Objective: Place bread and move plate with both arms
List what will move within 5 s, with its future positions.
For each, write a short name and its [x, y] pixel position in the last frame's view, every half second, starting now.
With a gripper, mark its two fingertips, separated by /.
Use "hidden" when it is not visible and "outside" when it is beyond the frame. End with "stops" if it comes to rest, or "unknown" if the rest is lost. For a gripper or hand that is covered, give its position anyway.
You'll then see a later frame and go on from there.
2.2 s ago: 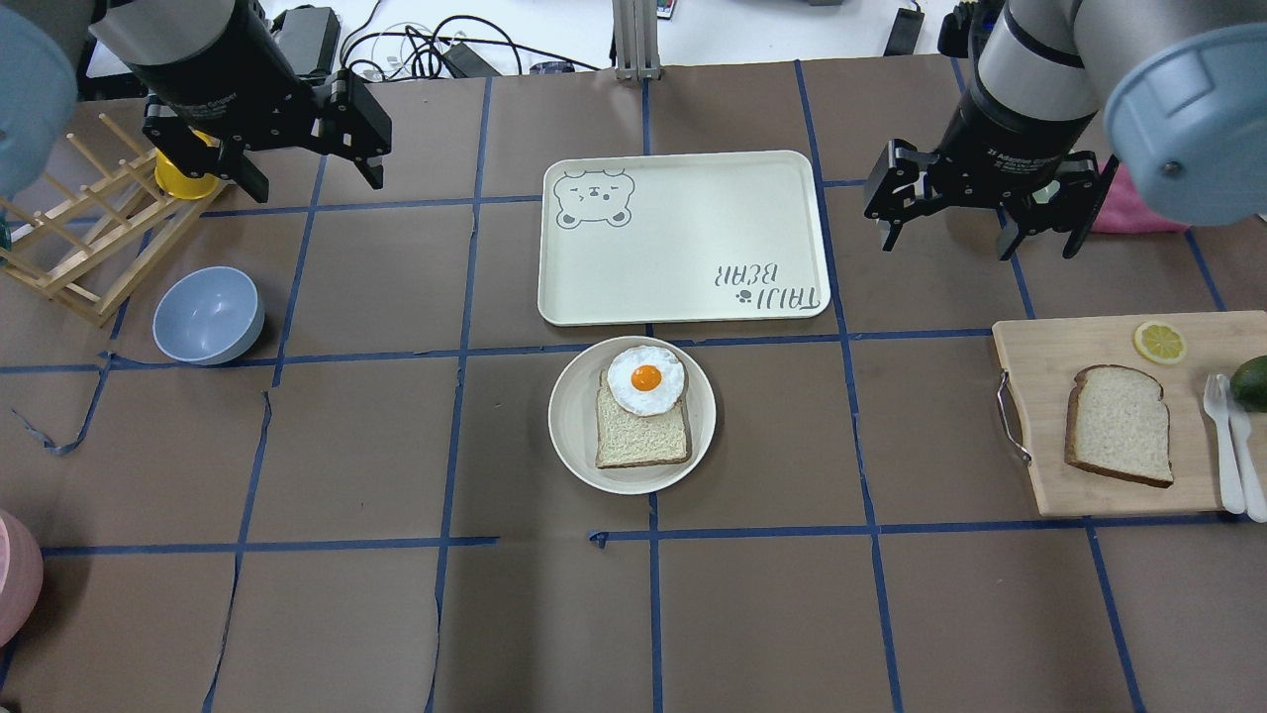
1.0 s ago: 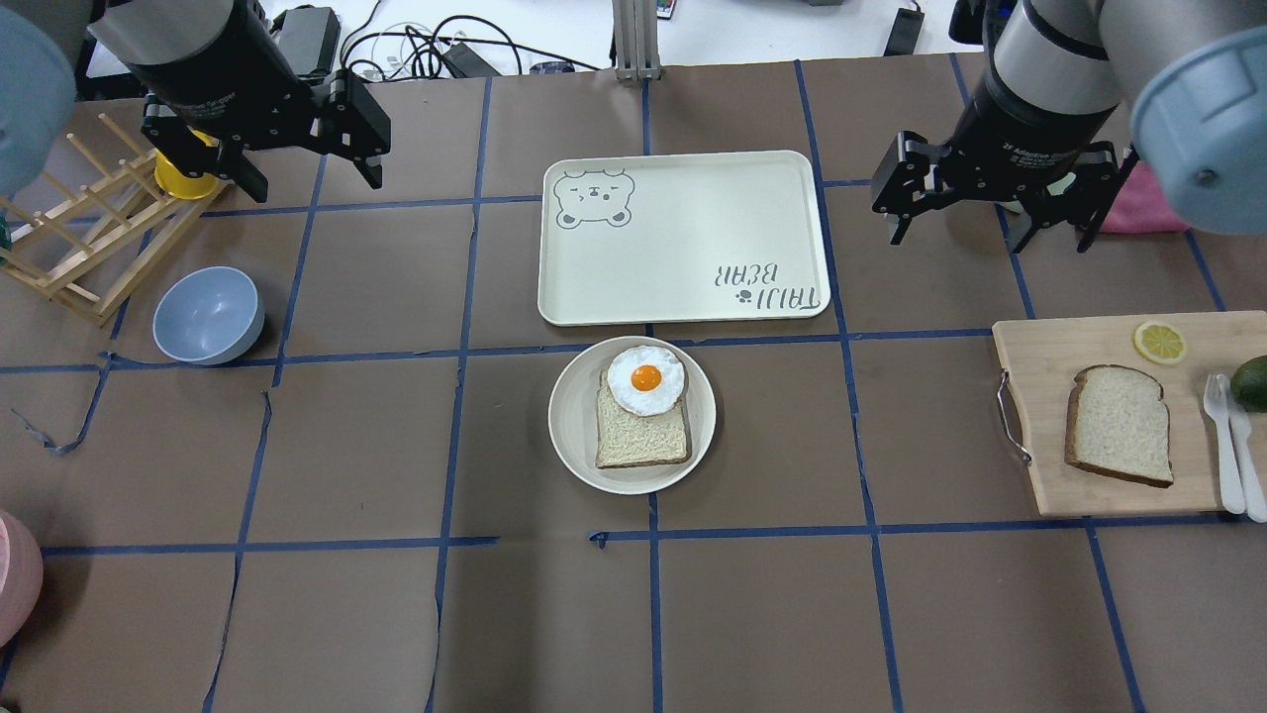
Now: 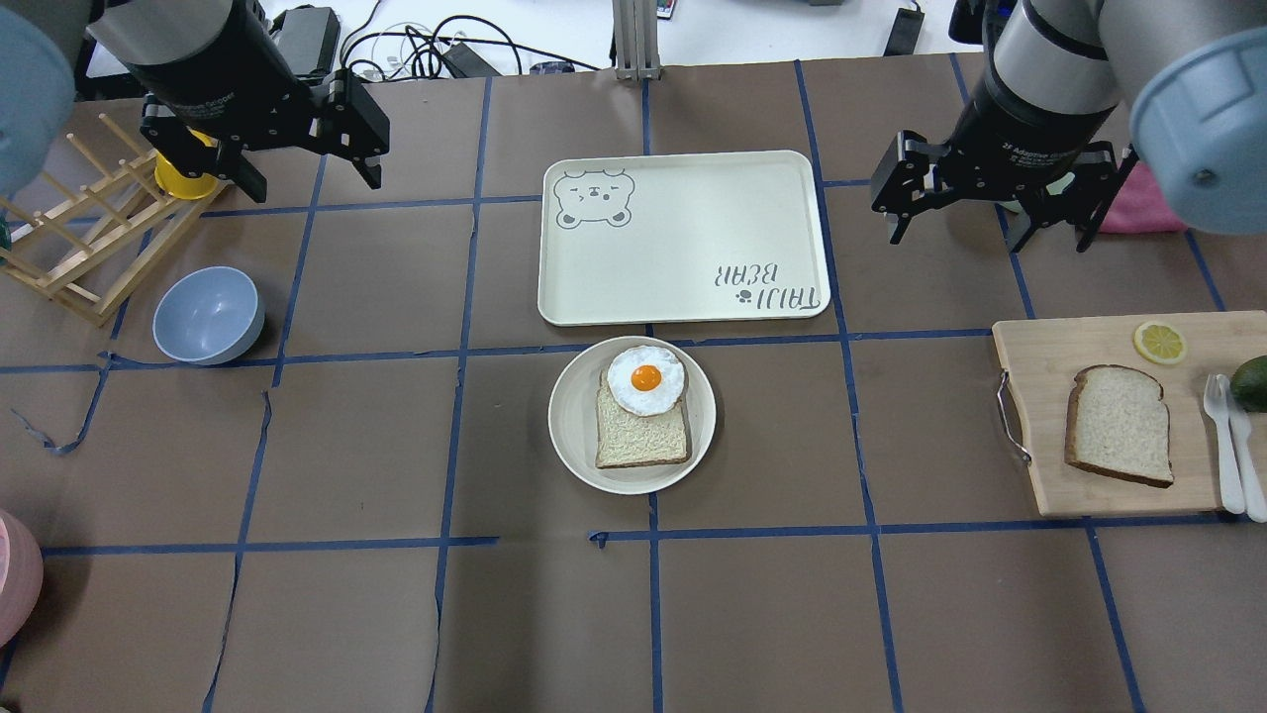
robot's right gripper: [898, 234]/[1007, 242] [900, 234]/[1009, 242] [905, 244]/[1014, 253] [972, 235]/[1079, 254] [1033, 253]/[1130, 279] [1051, 304]/[1136, 329] [1059, 336]/[1137, 361] [1063, 354]/[1126, 376] [1067, 365]/[1128, 385] [1077, 379]/[1112, 391] [1087, 380]/[1106, 387]

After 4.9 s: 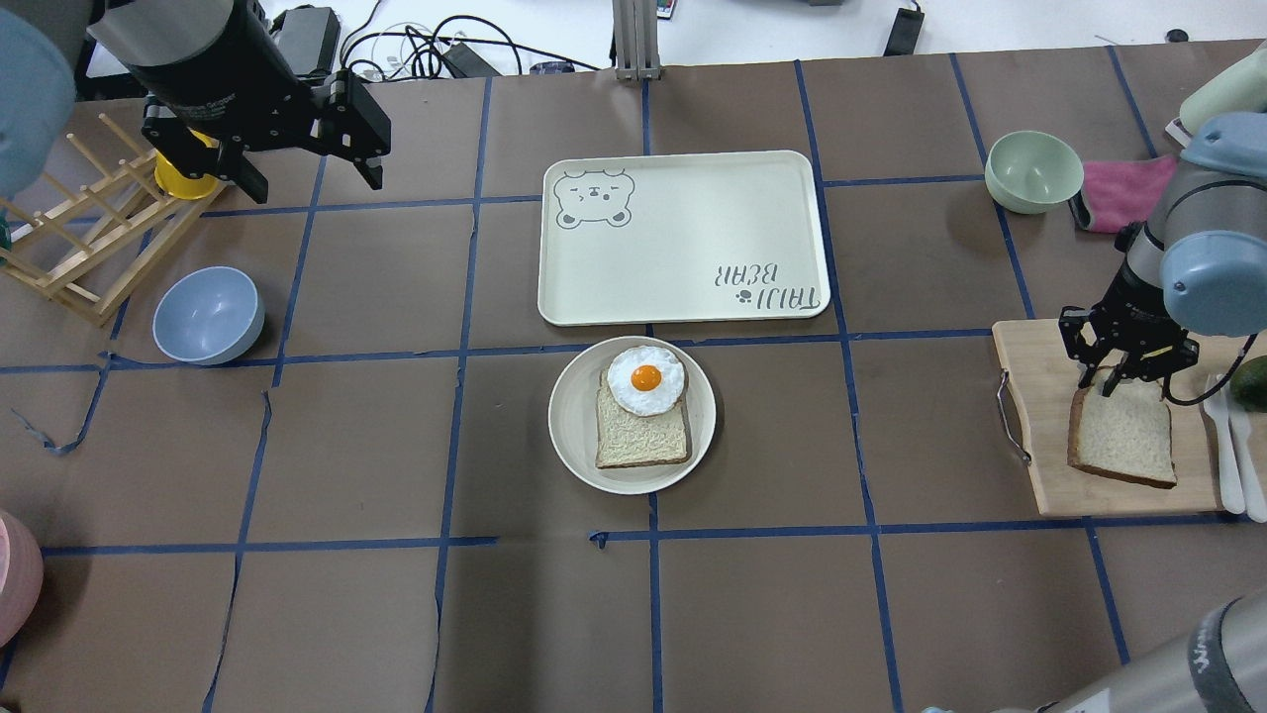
plain bread slice: [1121, 426] [1128, 424] [1090, 391] [1046, 353] [953, 337] [769, 359] [698, 382] [649, 399] [645, 399] [631, 396] [631, 396]
robot's right gripper: [1086, 381]/[1106, 387] [1101, 374]/[1108, 376] [1110, 356]/[1113, 356] [1102, 295]/[1105, 295] [939, 274]/[942, 274] [755, 308]/[758, 309] [655, 343]/[657, 344] [629, 354]/[632, 355] [624, 355]/[627, 356] [584, 330]/[636, 341] [655, 240]/[737, 253]

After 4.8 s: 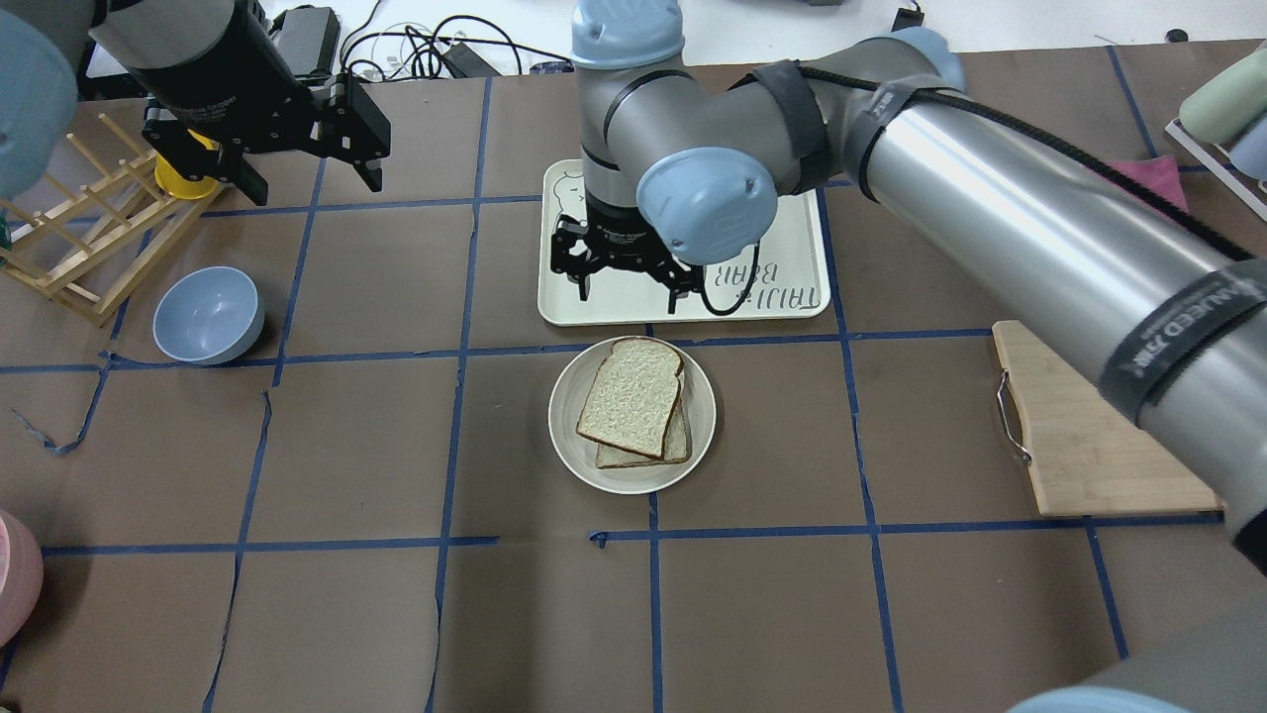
robot's left gripper: [269, 197]/[374, 183] [277, 209]/[382, 195] [347, 261]/[447, 244] [454, 319]/[538, 304] [484, 381]/[560, 368] [494, 415]/[567, 403] [509, 416]/[578, 407] [495, 416]/[561, 406] [523, 428]/[581, 413] [546, 428]/[567, 422] [554, 419]/[557, 418]
robot's right gripper: [592, 294]/[670, 308] [764, 193]/[854, 203] [897, 183]/[1001, 182] [927, 190]/[1036, 190] [921, 209]/[1030, 211] [904, 223]/[1013, 226] stops

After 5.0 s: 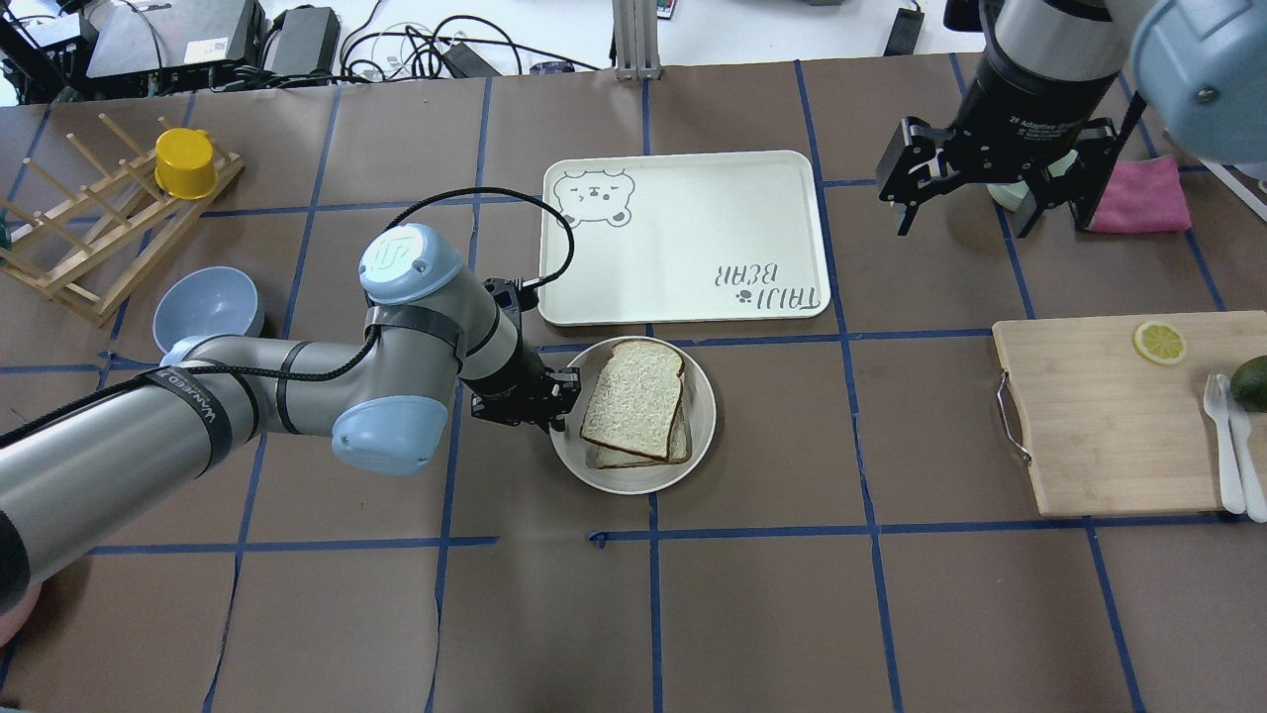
plain bread slice: [633, 400] [635, 382] [638, 345] [647, 250] [659, 208] [666, 202] [669, 208] [669, 217] stops
round cream plate: [631, 414] [631, 396] [634, 361] [643, 265] [653, 217] [660, 211] [664, 218] [667, 227] stops
bread slice with egg topping: [641, 416] [641, 398] [644, 361] [654, 267] [665, 224] [672, 218] [676, 224] [677, 233] stops
robot's left gripper: [554, 417]/[557, 417] [553, 398]/[556, 397] [555, 368]/[558, 367] [562, 279]/[565, 278] [579, 226]/[581, 225] [586, 224]/[588, 223] [593, 232]/[596, 231] [592, 244]/[596, 242] [568, 227]/[600, 215] [497, 188]/[563, 171] [376, 170]/[473, 168]

